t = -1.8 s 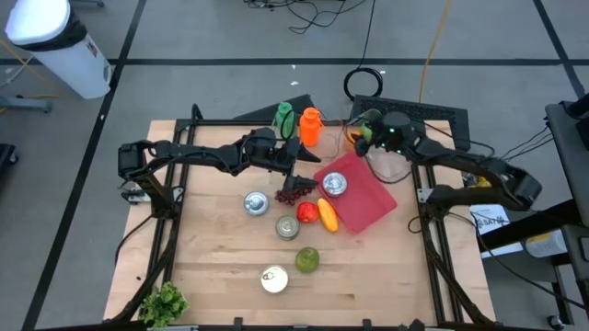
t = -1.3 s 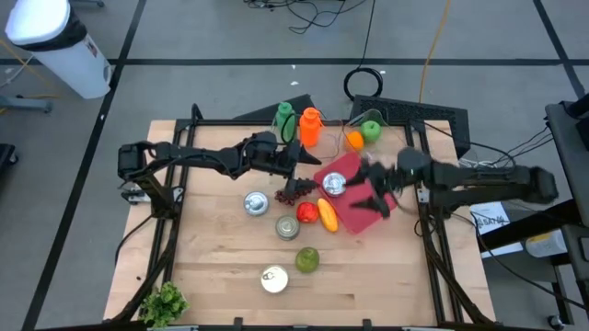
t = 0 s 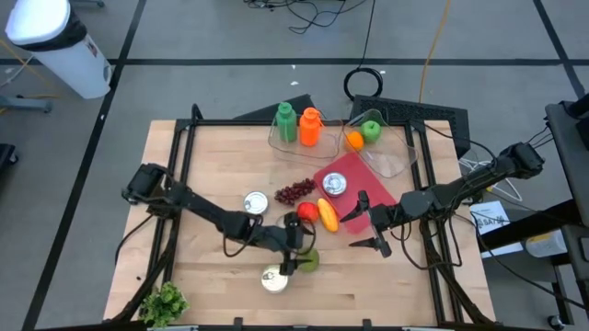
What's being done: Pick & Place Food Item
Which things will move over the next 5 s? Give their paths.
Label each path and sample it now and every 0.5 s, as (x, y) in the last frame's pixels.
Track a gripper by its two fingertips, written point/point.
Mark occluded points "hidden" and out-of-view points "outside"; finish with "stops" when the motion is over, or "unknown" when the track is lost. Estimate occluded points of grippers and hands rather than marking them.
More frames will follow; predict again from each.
green pear: (307, 260) (308, 260) (310, 262) (312, 250) (314, 238) (315, 235) (316, 231) stops
robot's left gripper: (314, 235)/(312, 261) (313, 244)/(311, 262) (316, 255)/(314, 265) (319, 253)/(316, 262) (319, 232)/(317, 242) (320, 230)/(317, 240) (316, 213)/(314, 238) (317, 217)/(315, 242) (320, 224)/(318, 240) (319, 229)/(318, 235) (319, 230)/(318, 232)
robot's right gripper: (348, 244)/(340, 222) (348, 244)/(340, 222) (348, 244)/(340, 222) (348, 244)/(340, 222) (328, 244)/(324, 220) (308, 249)/(305, 222) (310, 246)/(307, 222) stops

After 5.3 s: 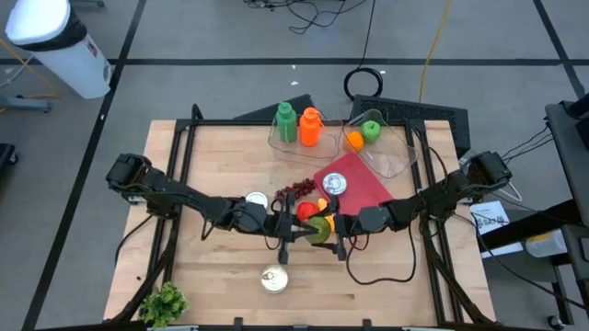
green pear: (317, 230) (319, 217) (324, 198) (325, 188) (323, 187) (322, 185) (321, 185) (363, 152) (379, 140) stops
robot's left gripper: (319, 229)/(319, 229) (322, 221)/(322, 221) (326, 188)/(326, 188) (327, 175)/(327, 175) (325, 177)/(325, 177) (325, 175)/(325, 175) (322, 174)/(322, 176) (311, 167)/(311, 171) (311, 163)/(312, 166) stops
robot's right gripper: (310, 243)/(308, 219) (312, 240)/(310, 222) (338, 212)/(339, 197) (349, 184)/(354, 171) (332, 184)/(338, 162) (316, 188)/(321, 167) (318, 184)/(322, 169) (349, 149)/(360, 139) (375, 136)/(388, 131) stops

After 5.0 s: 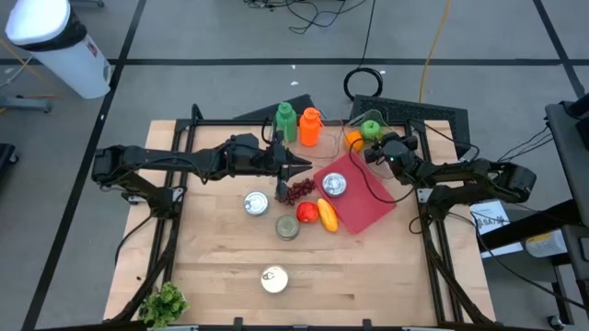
robot's left gripper: (311, 162)/(312, 166) (311, 163)/(312, 166) (312, 164)/(312, 167) (308, 175)/(308, 179) (298, 195)/(298, 198) (285, 202)/(286, 205) (286, 201)/(287, 204) (270, 195)/(273, 204) (256, 186)/(262, 199) (236, 183)/(244, 193) (227, 188)/(233, 194)
robot's right gripper: (375, 136)/(388, 132) (372, 136)/(390, 130) (370, 132)/(388, 125) (351, 167)/(360, 148) (350, 179)/(356, 158) stops

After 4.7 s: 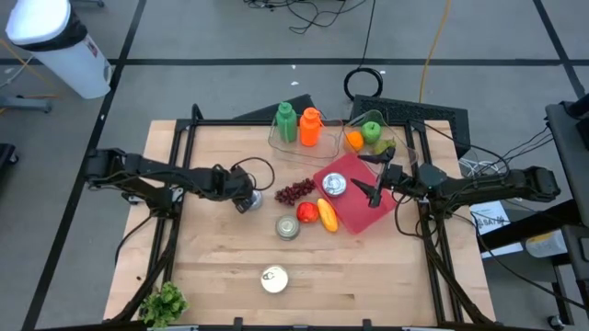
silver can: (250, 200) (249, 196) (258, 209) (263, 223) (265, 219) (270, 210) stops
robot's left gripper: (231, 185)/(239, 194) (229, 191)/(234, 194) (248, 207)/(249, 207) (254, 213)/(256, 215) (241, 208)/(247, 213) (247, 204)/(251, 209) (241, 205)/(248, 213) (246, 219)/(252, 230) (252, 210)/(257, 222) (258, 206)/(262, 218) (263, 198)/(267, 211)

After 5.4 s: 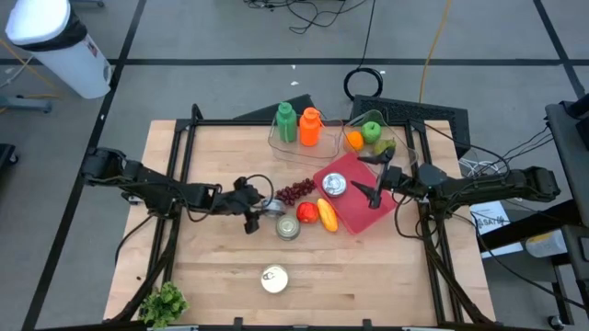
silver can: (272, 208) (272, 207) (272, 207) (284, 192) (306, 198) (306, 200) (306, 198) (311, 194) (323, 188) (334, 183) (338, 180)
robot's left gripper: (265, 198)/(269, 211) (269, 201)/(271, 214) (269, 202)/(271, 210) (279, 185)/(281, 195) (302, 190)/(302, 201) (302, 189)/(302, 200) (303, 188)/(303, 198) (303, 188)/(303, 199) (302, 185)/(303, 195) (292, 162)/(301, 186) (294, 166)/(300, 186)
robot's right gripper: (350, 178)/(356, 157) (350, 181)/(355, 160) (350, 181)/(355, 160) (344, 190)/(345, 168) (319, 200)/(318, 180) (315, 208)/(313, 186) (316, 209)/(314, 187) (306, 206)/(306, 187) (310, 194)/(310, 185) (331, 179)/(334, 171) (336, 186)/(339, 181)

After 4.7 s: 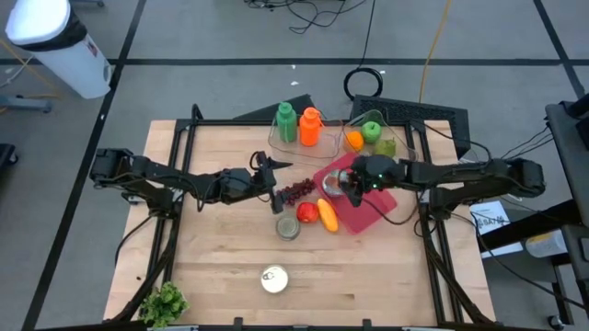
robot's right gripper: (337, 182)/(340, 176) (333, 188)/(336, 182) (328, 190)/(332, 180) (330, 177)/(337, 165) (328, 180)/(332, 172) (327, 184)/(329, 179) (326, 191)/(329, 182) (325, 187)/(330, 173) (325, 188)/(330, 171) (331, 187)/(338, 171) (338, 186)/(345, 171)

